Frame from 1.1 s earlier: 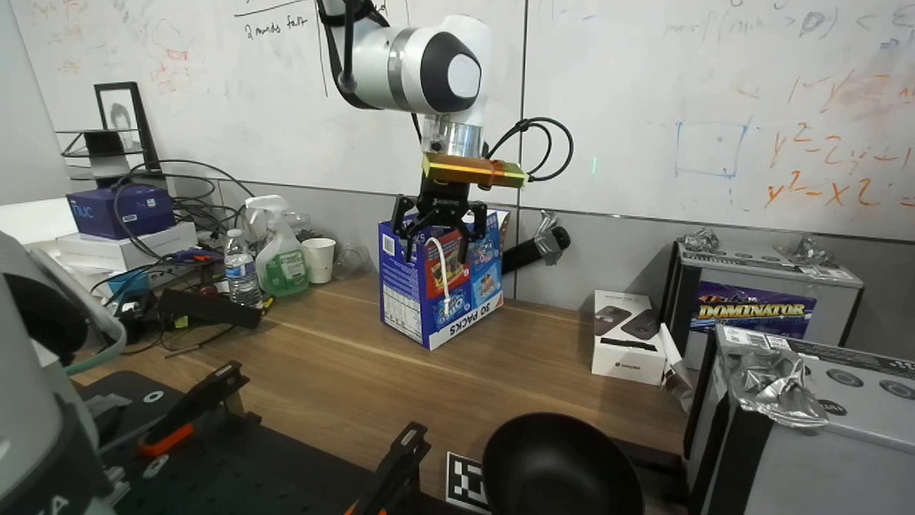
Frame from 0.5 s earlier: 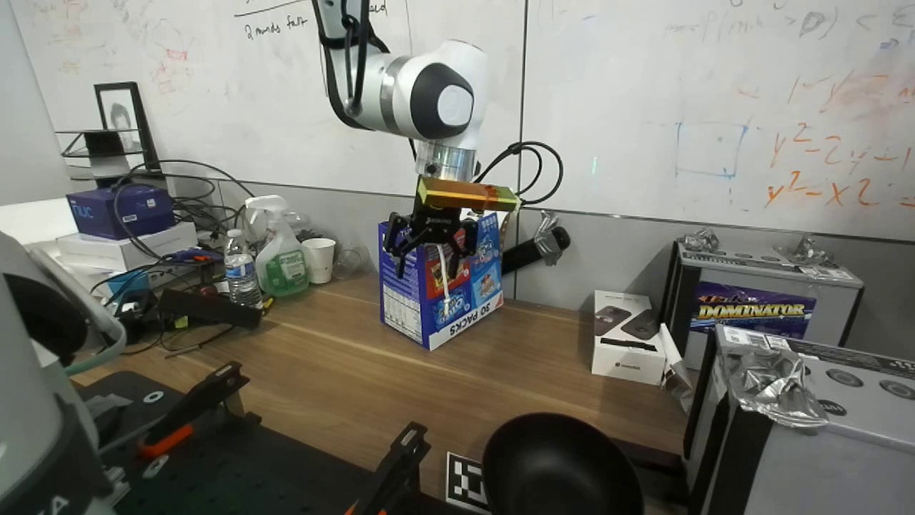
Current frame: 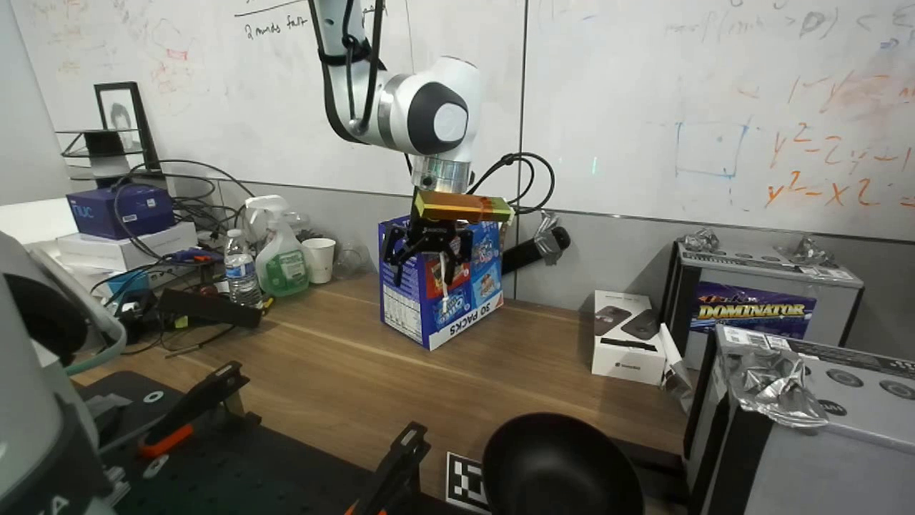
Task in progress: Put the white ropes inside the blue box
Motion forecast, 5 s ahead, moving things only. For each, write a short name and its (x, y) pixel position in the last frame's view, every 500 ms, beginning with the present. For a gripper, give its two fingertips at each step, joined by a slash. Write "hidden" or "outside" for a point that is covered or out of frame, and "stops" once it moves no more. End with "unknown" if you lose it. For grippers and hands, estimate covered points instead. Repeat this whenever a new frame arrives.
white rope: (442, 273) (442, 273) (442, 273) (442, 273) (440, 275) (434, 279) (439, 275) (444, 232) (426, 213) (407, 217) (402, 225)
gripper: (446, 284)/(400, 286) (453, 277)/(409, 282) (454, 275)/(410, 281) (454, 278)/(410, 284) (446, 285)/(418, 289) (434, 289)/(431, 289) (442, 280)/(437, 280) (452, 233)/(448, 234) (432, 204)/(428, 207) (407, 211)/(403, 213) (407, 223)/(403, 225)

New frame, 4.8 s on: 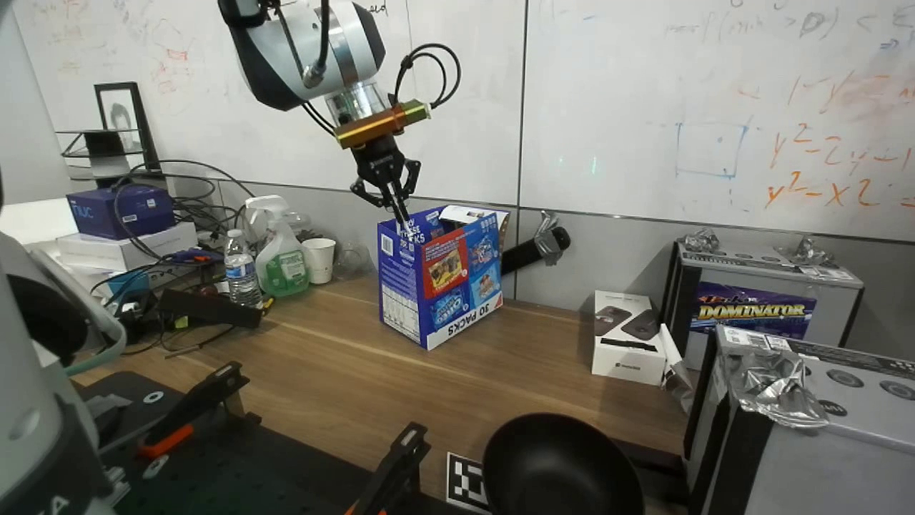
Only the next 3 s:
gripper: (406, 220)/(402, 222) (414, 221)/(397, 228) (444, 191)/(403, 207) (474, 125)/(416, 138) (481, 47)/(399, 48) (495, 43)/(411, 51) (494, 60)/(411, 69)

